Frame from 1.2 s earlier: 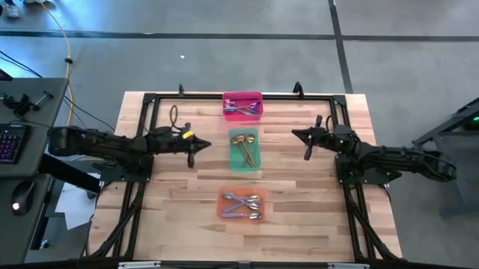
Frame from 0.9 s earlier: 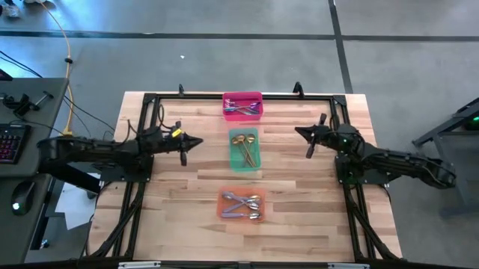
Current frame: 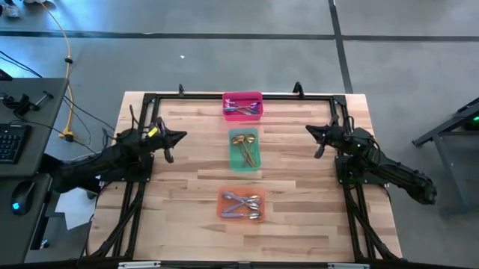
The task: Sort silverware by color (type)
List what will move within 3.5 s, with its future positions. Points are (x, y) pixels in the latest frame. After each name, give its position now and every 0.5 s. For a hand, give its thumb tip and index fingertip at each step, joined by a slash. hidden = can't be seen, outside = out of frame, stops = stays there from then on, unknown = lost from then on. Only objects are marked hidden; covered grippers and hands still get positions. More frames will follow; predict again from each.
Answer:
human hand: outside outside outside outside outside (29, 216)/(17, 196) (30, 204)/(23, 186) (30, 204)/(25, 185)

